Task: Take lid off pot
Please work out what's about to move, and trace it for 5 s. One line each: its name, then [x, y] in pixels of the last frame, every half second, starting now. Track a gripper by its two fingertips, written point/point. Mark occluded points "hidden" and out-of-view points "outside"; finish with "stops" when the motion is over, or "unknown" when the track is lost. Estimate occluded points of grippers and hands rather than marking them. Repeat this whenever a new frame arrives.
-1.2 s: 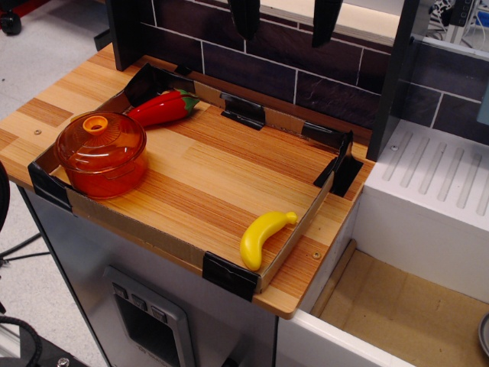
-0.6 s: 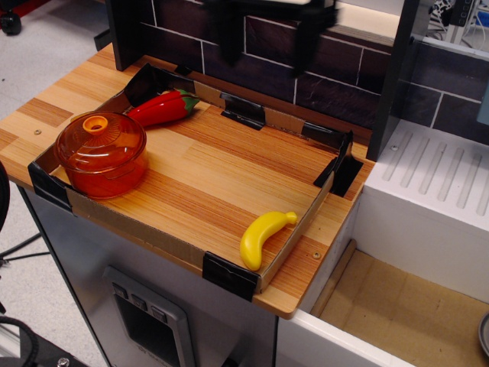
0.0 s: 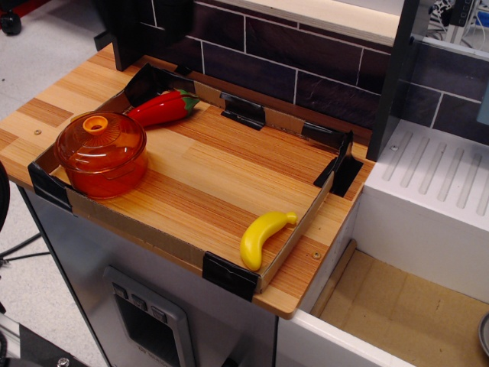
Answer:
orange transparent pot lid: [100, 141] [100, 141] [100, 141] [100, 141] [101, 142] [101, 146] [83, 147] [88, 79] [154, 93] [176, 125] [195, 159]
black robot gripper: [118, 38]/[175, 44] [77, 63]/[126, 76] [73, 90]/[119, 105] [68, 118]/[111, 135] [79, 131]/[120, 150] [82, 131]/[112, 144] [68, 127]/[92, 138] [71, 57]/[96, 68] [135, 70]/[166, 80] [158, 104]/[187, 114] [179, 141]/[205, 149]

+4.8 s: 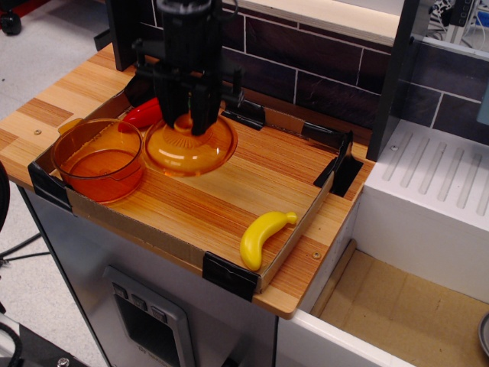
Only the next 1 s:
orange transparent pot lid: [189, 144] [202, 177] [207, 192]
black robot gripper: [172, 125]/[199, 135] [185, 158]/[214, 168] [184, 166]/[231, 187]

